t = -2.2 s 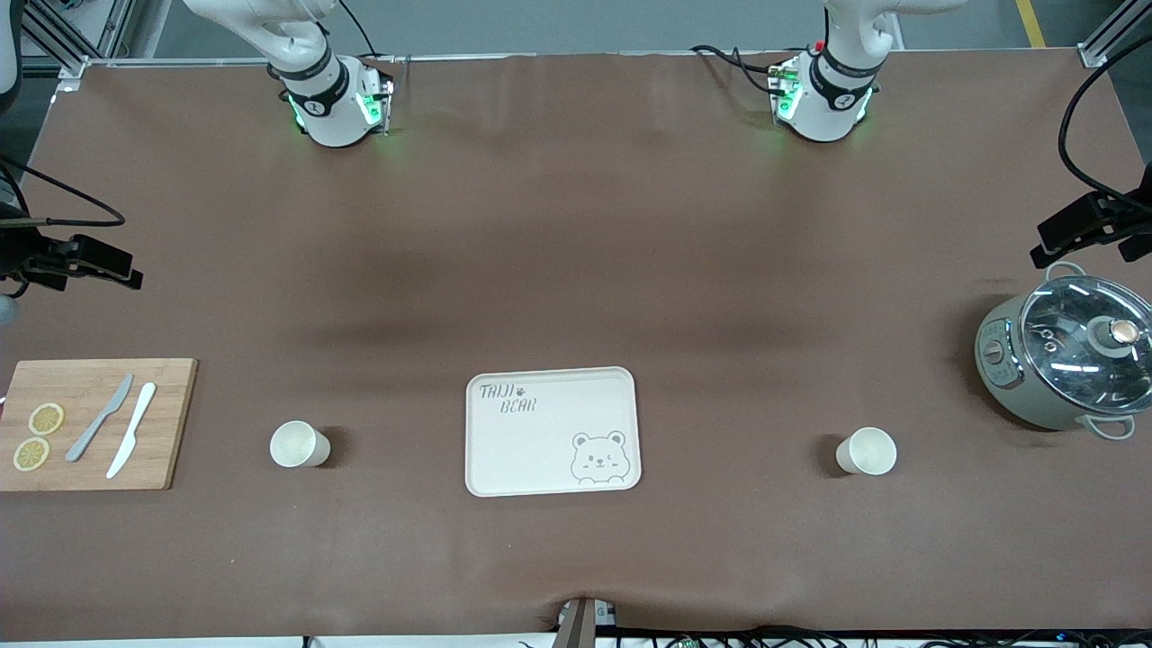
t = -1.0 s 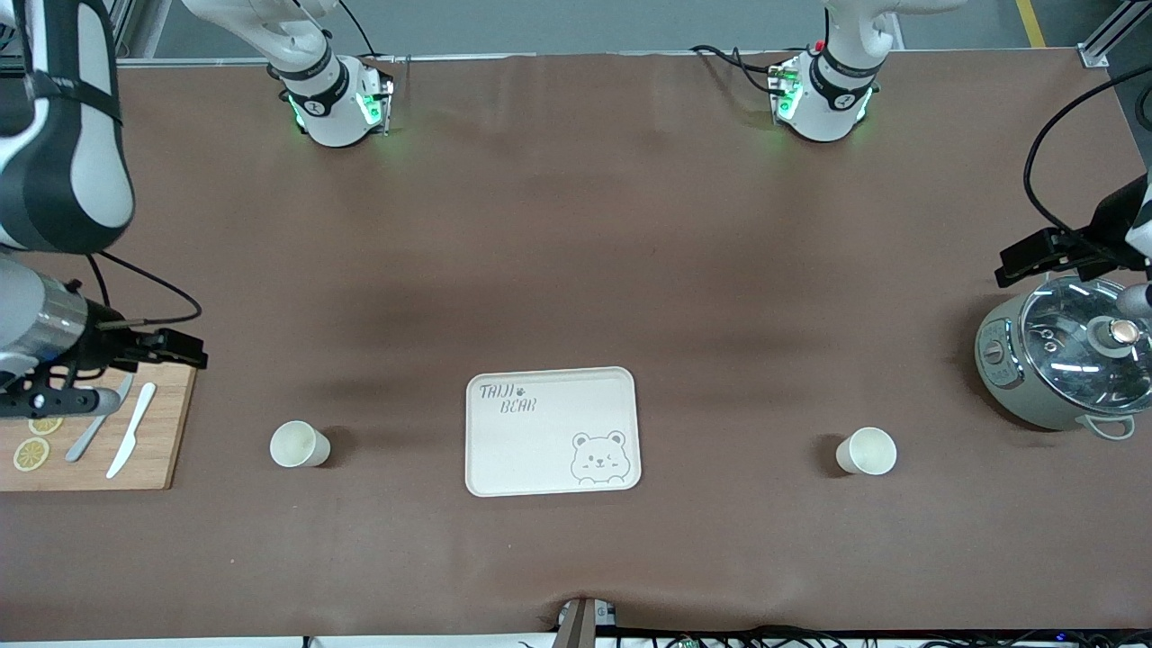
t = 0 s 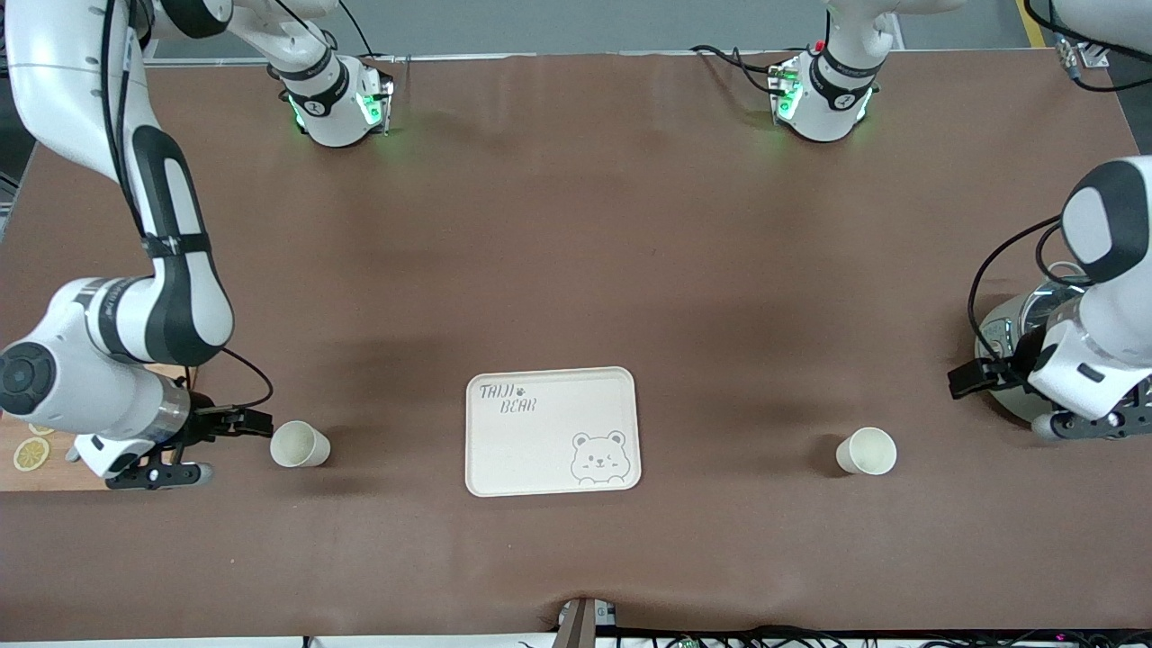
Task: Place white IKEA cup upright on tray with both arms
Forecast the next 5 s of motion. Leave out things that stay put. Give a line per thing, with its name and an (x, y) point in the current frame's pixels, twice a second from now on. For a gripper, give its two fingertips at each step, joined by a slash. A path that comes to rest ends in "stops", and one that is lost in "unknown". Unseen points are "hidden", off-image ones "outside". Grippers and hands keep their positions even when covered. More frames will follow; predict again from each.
white cup: (299, 445) (299, 445) (299, 445) (299, 446) (299, 447) (299, 450) (303, 452) (316, 452) (376, 442) (432, 433) (463, 430)
white cup: (866, 452) (866, 452) (866, 452) (866, 452) (866, 452) (866, 454) (864, 463) (850, 472) (807, 469) (749, 456) (691, 439)
robot's left gripper: (955, 394)/(1021, 388) (929, 429)/(990, 424) (891, 449)/(947, 445) (869, 454)/(922, 452) (862, 455)/(911, 453) (878, 457)/(891, 456) (882, 464)/(884, 464) (869, 476)/(872, 476) (823, 471)/(825, 471) (756, 453)/(758, 452) (702, 434)/(704, 433)
robot's right gripper: (217, 437)/(270, 432) (234, 454)/(284, 450) (245, 457)/(294, 453) (257, 459)/(306, 454) (268, 459)/(302, 455) (287, 459)/(289, 458) (287, 459)/(289, 459) (298, 455)/(300, 455) (362, 445)/(364, 445) (440, 420)/(441, 420) (472, 419)/(473, 419)

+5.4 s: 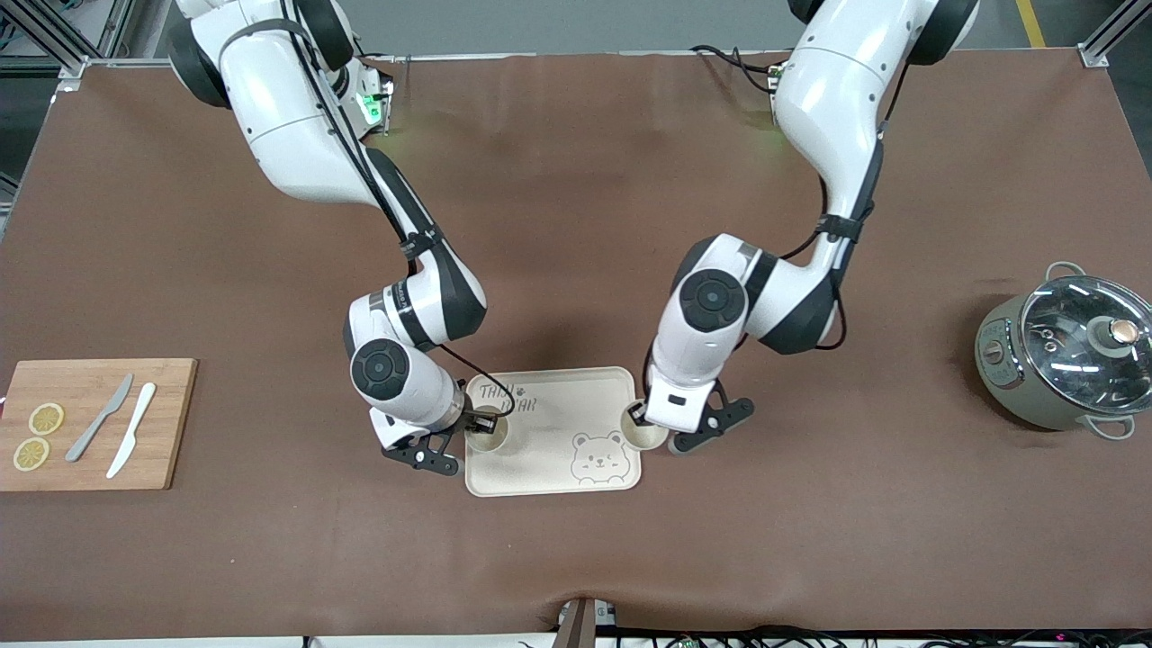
white cup: (644, 425) (608, 412) stops
robot's left gripper: (657, 420)/(659, 419) (624, 407)/(626, 406) (616, 404)/(617, 403) (603, 411)/(629, 400) (607, 431)/(653, 409) (674, 436)/(725, 412) (755, 419)/(811, 397) (857, 390)/(921, 377) (935, 344)/(1007, 339) (995, 319)/(1073, 315) (1034, 303)/(1115, 296)
robot's right gripper: (476, 425)/(478, 426) (474, 426)/(480, 428) (456, 422)/(495, 432) (440, 408)/(488, 421) (387, 366)/(441, 380) (263, 344)/(323, 353) (107, 315)/(174, 316) (80, 305)/(151, 305) (65, 276)/(136, 277) (75, 276)/(145, 275) (76, 276)/(147, 275)

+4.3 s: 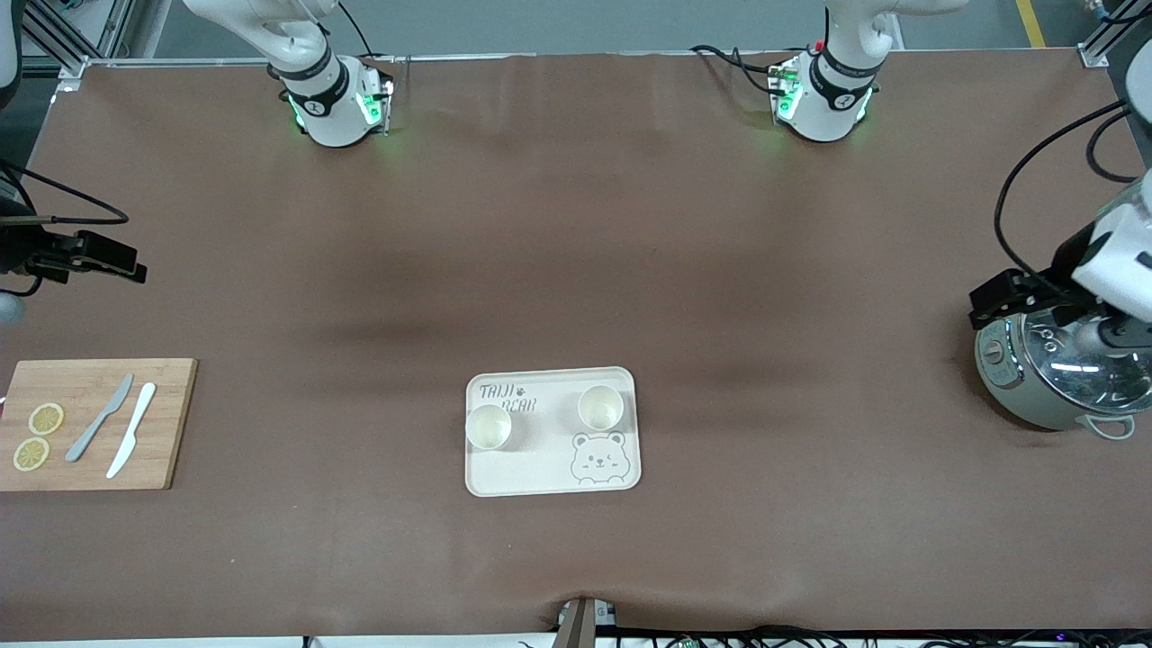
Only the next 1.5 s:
robot's left gripper: (973, 325)/(1048, 322) (1018, 310)/(1098, 304) (1035, 302)/(1115, 296) (1035, 302)/(1116, 296)
robot's right gripper: (72, 277)/(143, 276) (76, 275)/(146, 274) (80, 279)/(150, 277) (93, 288)/(160, 287)

